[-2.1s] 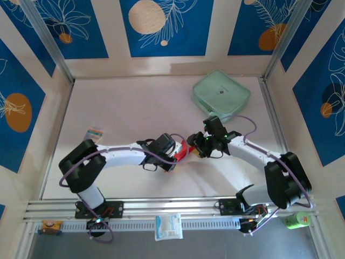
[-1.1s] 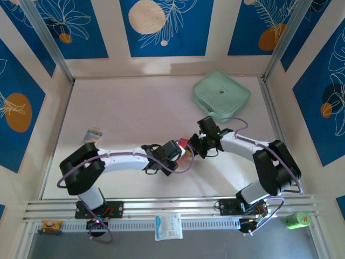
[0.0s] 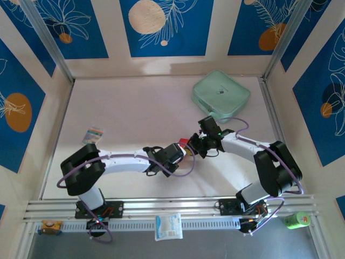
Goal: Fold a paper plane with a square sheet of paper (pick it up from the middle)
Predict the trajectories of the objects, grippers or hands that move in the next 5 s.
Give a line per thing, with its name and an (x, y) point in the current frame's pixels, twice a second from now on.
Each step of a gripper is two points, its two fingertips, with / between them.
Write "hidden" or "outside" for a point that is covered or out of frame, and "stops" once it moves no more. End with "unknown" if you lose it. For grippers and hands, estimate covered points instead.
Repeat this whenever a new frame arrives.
red folded paper: (181, 152) (182, 152) (187, 154) (189, 155) (190, 154) (190, 154) (189, 154) stops
robot's left gripper: (170, 164)/(171, 165) (172, 166)/(172, 166) (180, 170)/(180, 170) (185, 170)/(185, 170) (185, 168)/(185, 168) stops
robot's right gripper: (186, 150)/(186, 150) (192, 144)/(196, 148) (202, 147)/(205, 151) (197, 152)/(200, 155) (196, 151)/(199, 153) (193, 153)/(195, 154) (189, 154)/(191, 155) (187, 153)/(188, 153) stops

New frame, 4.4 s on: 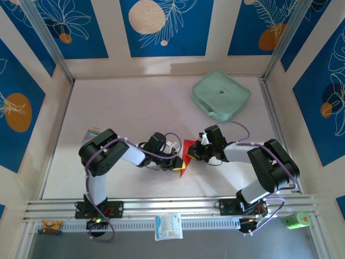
robot's left gripper: (184, 167)/(184, 167) (184, 167)/(184, 167) (182, 168)/(184, 167) (181, 169)/(182, 169) (182, 171)/(182, 171) (180, 173)/(181, 173) (179, 174)/(181, 174) (178, 176)/(179, 176) (180, 167)/(180, 167) (188, 164)/(188, 164) (184, 169)/(184, 169)

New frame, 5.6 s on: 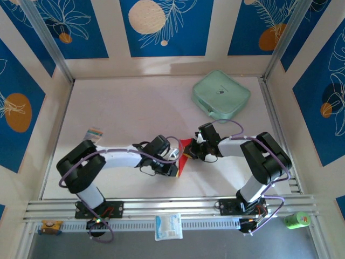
robot's left gripper: (177, 175)/(177, 175) (185, 170)/(186, 170) (175, 180)/(176, 180) (179, 162)/(179, 162) (182, 163)/(182, 163) (179, 168)/(179, 168) stops
robot's right gripper: (185, 153)/(185, 154) (185, 153)/(185, 154) (184, 154)/(185, 154) (184, 153)/(185, 154) (185, 154)/(186, 155) (192, 148)/(193, 149) (183, 159)/(183, 159) (188, 154)/(188, 155) (193, 148)/(194, 148) (199, 142)/(200, 142) (186, 147)/(186, 147)

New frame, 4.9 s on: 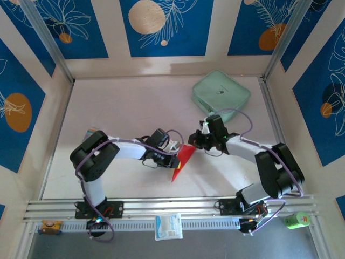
robot's left gripper: (179, 168)/(179, 168) (178, 168)/(178, 168) (184, 160)/(184, 160) (184, 165)/(185, 165) (179, 170)/(179, 170) (169, 177)/(169, 177) (176, 164)/(177, 164) (174, 169)/(174, 169) stops
robot's right gripper: (189, 141)/(189, 141) (188, 152)/(188, 152) (188, 151)/(188, 151) (188, 151)/(188, 151) (188, 151)/(188, 151) (187, 151)/(187, 151) (187, 151)/(187, 151) (184, 149)/(185, 149) (181, 158)/(181, 158) (192, 147)/(192, 147) (193, 138)/(193, 139)

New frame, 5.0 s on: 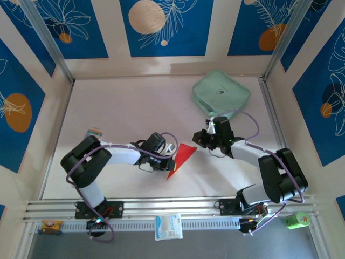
robot's left gripper: (174, 170)/(174, 170) (174, 170)/(174, 170) (176, 171)/(176, 171) (170, 179)/(170, 179) (164, 173)/(164, 173) (168, 161)/(169, 161) (170, 161)/(172, 161) (172, 160)/(174, 160) (173, 163)/(175, 162) (174, 164)/(177, 163) (178, 164)/(179, 164)
robot's right gripper: (192, 139)/(193, 139) (183, 156)/(184, 156) (183, 155)/(183, 155) (183, 155)/(184, 155) (184, 155)/(184, 155) (190, 154)/(192, 155) (192, 159)/(195, 161) (186, 160)/(189, 161) (186, 160)/(188, 162) (183, 160)/(186, 161) (182, 159)/(184, 161)

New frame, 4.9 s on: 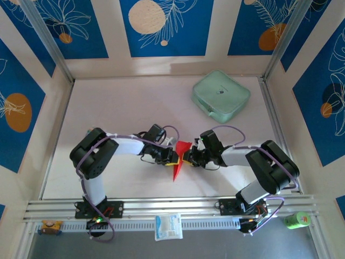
red folded paper: (181, 155) (176, 153) (171, 152) (166, 152) (161, 152) (163, 152) stops
robot's left gripper: (177, 164)/(179, 164) (176, 160)/(176, 160) (168, 160)/(168, 160) (157, 158)/(158, 158) (159, 159)/(159, 159) (162, 160)/(162, 160) (163, 161)/(163, 161) (163, 160)/(164, 160) (162, 156)/(166, 157) (159, 155)/(166, 157) (159, 158)/(165, 159)
robot's right gripper: (183, 159)/(185, 161) (183, 157)/(186, 158) (177, 153)/(182, 156) (180, 155)/(185, 158) (178, 155)/(183, 158) (171, 152)/(176, 155) (168, 151)/(172, 154) (171, 154)/(172, 155) stops

